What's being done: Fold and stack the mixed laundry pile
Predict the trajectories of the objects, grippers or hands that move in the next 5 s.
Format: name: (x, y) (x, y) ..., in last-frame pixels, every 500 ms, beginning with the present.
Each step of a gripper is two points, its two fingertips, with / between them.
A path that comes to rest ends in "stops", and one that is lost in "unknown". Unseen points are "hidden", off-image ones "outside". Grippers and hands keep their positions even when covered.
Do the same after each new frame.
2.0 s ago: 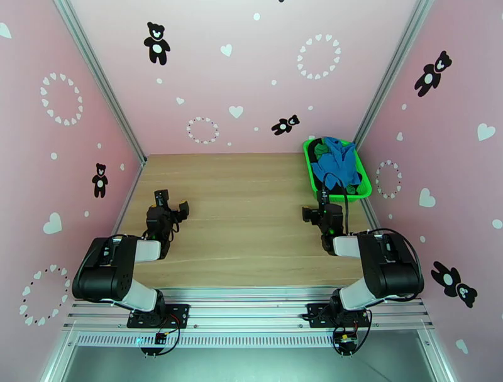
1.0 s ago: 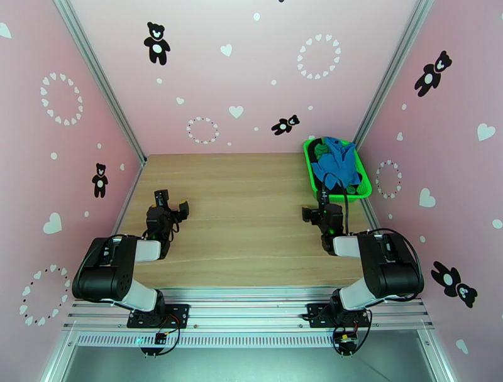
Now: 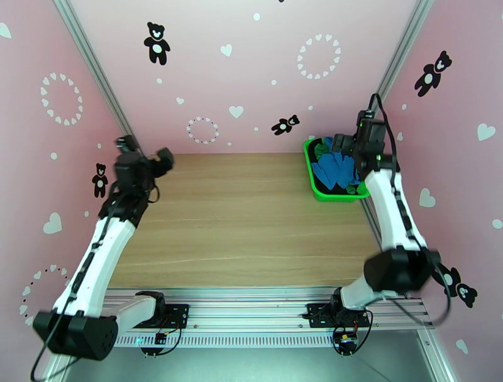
blue t-shirt: (336, 164) (336, 164) (334, 148) (329, 121) (288, 135) (234, 186) (189, 186) (208, 198) (227, 210) (237, 215) (233, 210)
left gripper: (138, 158)/(167, 152) (170, 175)/(193, 177) (173, 179)/(195, 184) (166, 181)/(188, 186) (150, 181)/(171, 185) (136, 187)/(156, 191) (127, 187)/(150, 191) (147, 196)/(168, 196) (167, 204)/(186, 201) (180, 204)/(194, 200) (180, 193)/(187, 191)
right gripper: (333, 141)/(361, 141) (329, 157)/(351, 159) (333, 139)/(347, 140) (342, 103)/(348, 101) (307, 107)/(309, 102) (234, 164)/(235, 160) (198, 163)/(200, 159) (220, 172)/(223, 169) (243, 180)/(246, 179) (262, 185)/(265, 184) (277, 182)/(280, 182)

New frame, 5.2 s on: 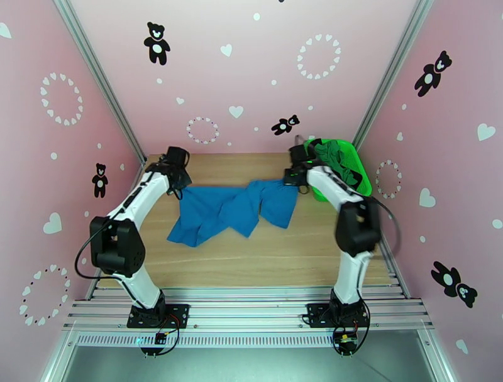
blue t-shirt: (232, 208) (245, 205) (236, 194) (224, 203) (216, 212) (216, 212) (218, 205) (226, 193) (249, 213) (248, 220) (235, 206)
left gripper: (181, 188)/(184, 187) (189, 192)/(193, 191) (180, 168)/(183, 166) (172, 175)/(175, 174) (167, 187)/(170, 186) (166, 190)/(170, 188) (163, 184)/(166, 182) (148, 167)/(151, 164) (127, 167)/(129, 165) (152, 172)/(155, 169) (171, 183)/(174, 182)
right gripper: (283, 182)/(286, 181) (296, 208)/(298, 205) (295, 178)/(297, 175) (289, 192)/(302, 189) (271, 206)/(289, 203) (247, 202)/(259, 201) (260, 187)/(265, 185) (293, 162)/(296, 158) (325, 160)/(329, 155) (305, 151)/(309, 148) (277, 174)/(281, 173)

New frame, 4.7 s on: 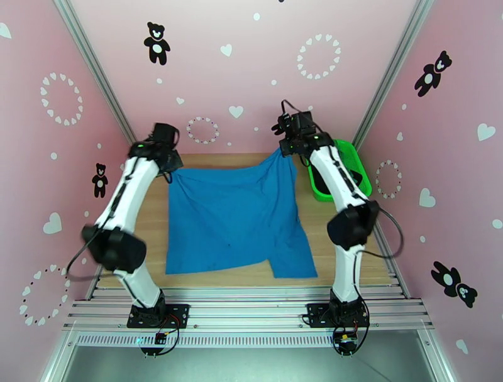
blue t-shirt: (240, 218) (232, 198) (235, 208) (235, 209) (235, 209) (235, 209) (235, 209) (239, 203) (258, 197) (295, 269) (262, 263)
left gripper: (174, 171)/(177, 170) (169, 191)/(172, 189) (174, 216)/(177, 215) (174, 215)/(177, 213) (174, 215)/(177, 213) (174, 215)/(177, 213) (174, 215)/(177, 213) (171, 198)/(174, 197) (141, 171)/(144, 169) (107, 203)/(109, 198) (142, 206)/(145, 203)
right gripper: (280, 150)/(283, 149) (275, 190)/(279, 189) (265, 241)/(275, 237) (276, 212)/(290, 213) (276, 213)/(288, 214) (276, 211)/(286, 213) (279, 211)/(283, 211) (283, 178)/(285, 176) (349, 168)/(354, 163) (440, 198)/(449, 192) (342, 150)/(347, 145)

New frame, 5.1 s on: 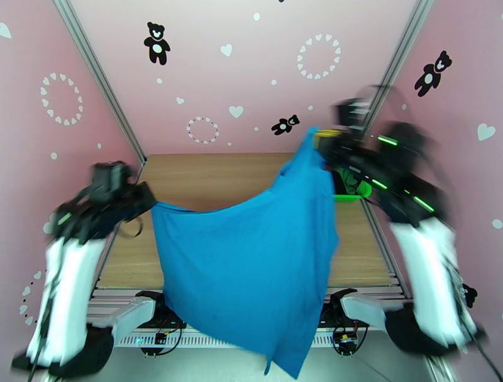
blue t-shirt: (251, 258) (238, 226) (237, 215) (236, 215) (236, 215) (236, 215) (239, 213) (242, 211) stops
left gripper: (152, 205)/(156, 203) (183, 182)/(186, 182) (180, 178)/(183, 177) (178, 172)/(193, 164) (171, 156)/(188, 148) (161, 177)/(178, 171) (164, 190)/(180, 185) (165, 224)/(182, 214) (163, 252)/(182, 238) (161, 256)/(178, 240) (169, 245)/(178, 237)
right gripper: (314, 136)/(317, 132) (273, 153)/(277, 152) (276, 149)/(279, 149) (276, 149)/(287, 149) (276, 146)/(295, 146) (275, 184)/(295, 185) (278, 178)/(289, 179) (278, 172)/(289, 175) (273, 167)/(285, 170) (269, 192)/(281, 195) (271, 196)/(282, 199)

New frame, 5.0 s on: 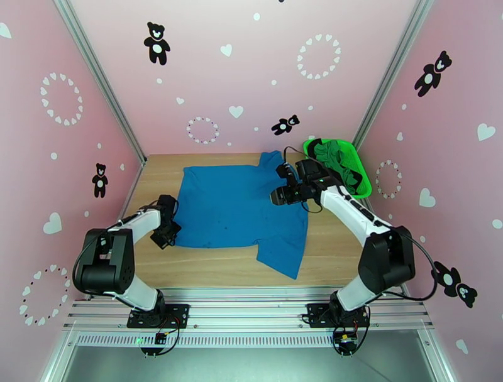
blue t-shirt: (244, 210) (240, 208) (240, 207) (241, 207) (243, 211) (243, 211) (242, 207) (241, 203) (241, 199) stops
left gripper: (169, 245)/(178, 237) (165, 226)/(169, 223) (167, 224)/(170, 221) (168, 224)/(171, 222) (167, 235)/(170, 233) (165, 236)/(168, 234) (164, 229)/(171, 223) (163, 221)/(175, 210) (163, 213)/(180, 198) (167, 216)/(182, 204) (172, 223)/(183, 214)
right gripper: (271, 197)/(282, 199) (268, 234)/(278, 244) (263, 256)/(273, 264) (262, 274)/(271, 281) (273, 282)/(277, 285) (278, 271)/(281, 274) (278, 247)/(282, 251) (277, 222)/(283, 226) (277, 196)/(284, 201) (277, 204)/(285, 208) (278, 220)/(287, 222)

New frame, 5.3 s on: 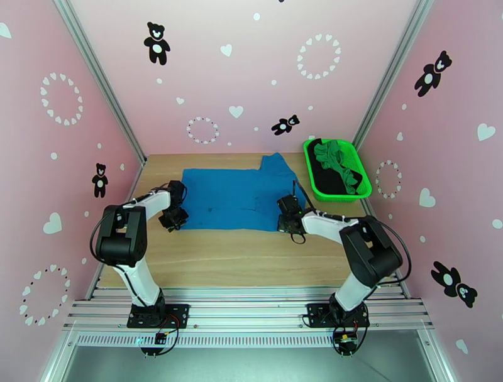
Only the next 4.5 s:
blue t-shirt: (243, 198) (244, 214) (242, 215) (240, 217) (240, 217) (240, 217) (240, 217) (240, 217) (240, 216) (242, 211)
left gripper: (175, 226)/(184, 221) (172, 242)/(178, 238) (164, 219)/(179, 211) (159, 198)/(181, 186) (173, 188)/(189, 182) (175, 187)/(186, 183) (179, 186)/(183, 184) (180, 185)/(183, 184) (181, 185)/(184, 183) (186, 182)/(189, 181)
right gripper: (279, 230)/(288, 231) (286, 251)/(290, 252) (284, 217)/(296, 219) (281, 187)/(299, 189) (269, 179)/(288, 180) (274, 170)/(288, 174) (278, 166)/(288, 172) (278, 168)/(285, 172) (279, 168)/(283, 170) (284, 156)/(287, 156)

